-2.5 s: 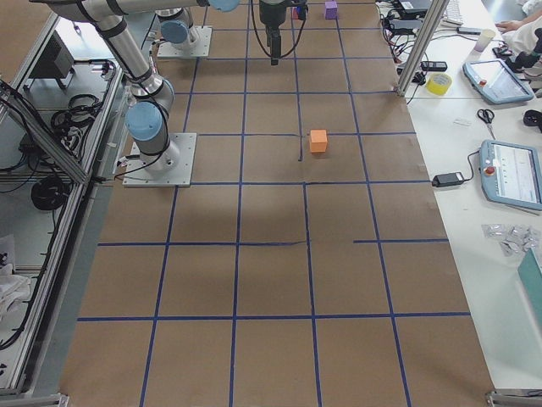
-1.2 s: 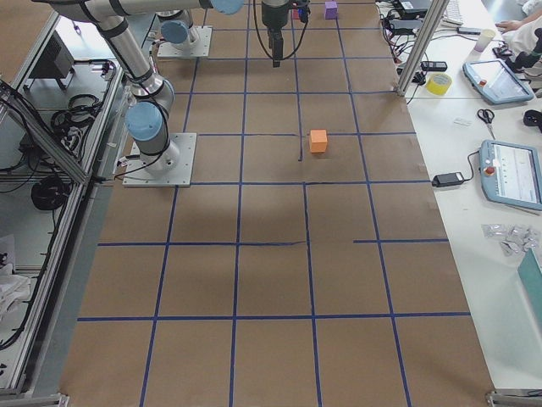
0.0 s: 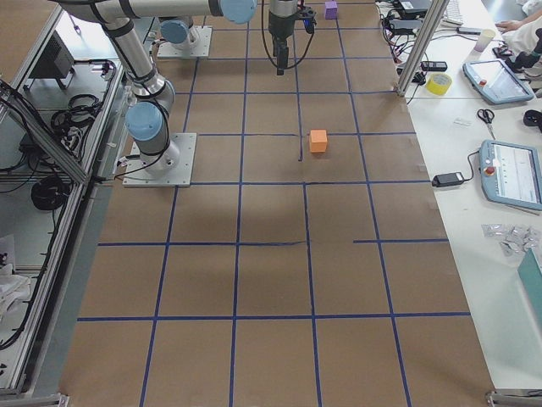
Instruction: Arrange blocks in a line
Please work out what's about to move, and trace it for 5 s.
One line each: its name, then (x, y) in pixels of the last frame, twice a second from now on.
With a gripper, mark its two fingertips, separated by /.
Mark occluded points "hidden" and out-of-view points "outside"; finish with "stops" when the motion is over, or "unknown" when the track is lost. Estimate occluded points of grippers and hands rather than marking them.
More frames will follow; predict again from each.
orange block: (318, 141) (318, 141) (318, 141) (318, 141) (318, 141) (318, 141) (318, 141) (318, 141) (317, 141) (317, 141) (320, 120)
robot's right gripper: (276, 57)/(280, 74) (280, 62)/(283, 79) (292, 70)/(296, 88) (306, 86)/(311, 103) (315, 96)/(321, 112) (318, 104)/(326, 121) (328, 122)/(337, 137) (328, 130)/(335, 146) (323, 133)/(327, 149) (318, 136)/(320, 147) (326, 109)/(327, 120)

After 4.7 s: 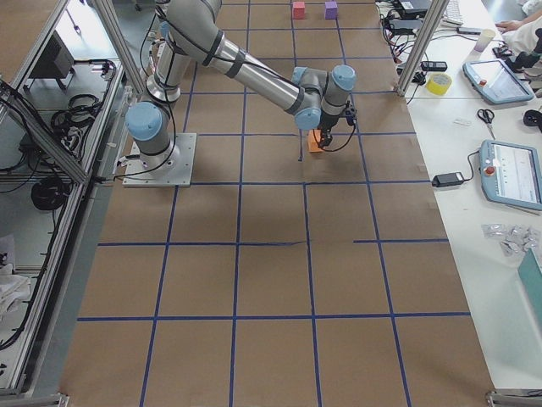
orange block: (317, 141) (323, 106) (326, 83) (324, 81) stops
robot's left gripper: outside outside outside outside outside outside outside outside outside (321, 25)/(327, 35) (324, 53)/(330, 63)
robot's right gripper: (320, 131)/(322, 142) (328, 94)/(329, 104) (326, 75)/(327, 84) (322, 73)/(323, 82) (322, 75)/(324, 84) (322, 72)/(325, 83) (326, 62)/(329, 76) (326, 63)/(329, 77) (322, 66)/(327, 82) (304, 64)/(308, 80) (298, 60)/(303, 76)

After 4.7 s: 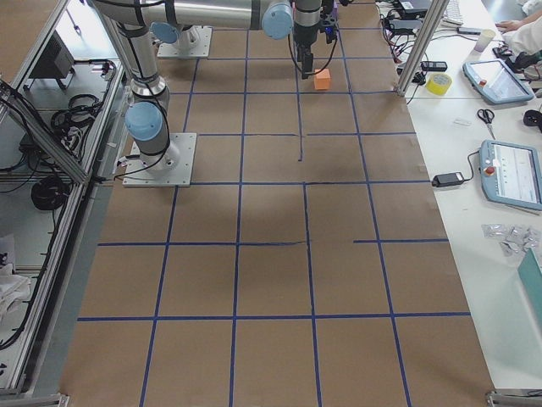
orange block: (322, 79) (322, 79) (322, 79) (322, 79) (322, 79) (322, 72) (323, 51) (324, 29) (323, 13) (320, 9) (318, 8)
robot's left gripper: (323, 38)/(330, 48) (324, 60)/(328, 70) (325, 65)/(327, 76) (324, 69)/(326, 80) (322, 72)/(324, 84) (320, 74)/(321, 85) (321, 73)/(322, 80) (327, 47)/(329, 54) (321, 15)/(324, 22) (315, 0)/(317, 7) (316, 1)/(318, 7)

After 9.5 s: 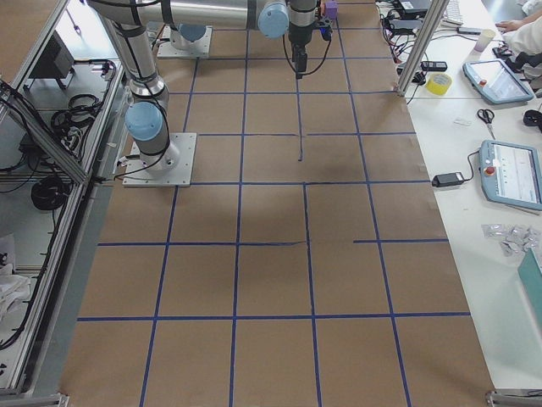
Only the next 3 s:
robot's left gripper: (314, 10)/(315, 16) (313, 6)/(314, 15) outside/(309, 2) outside outside outside outside

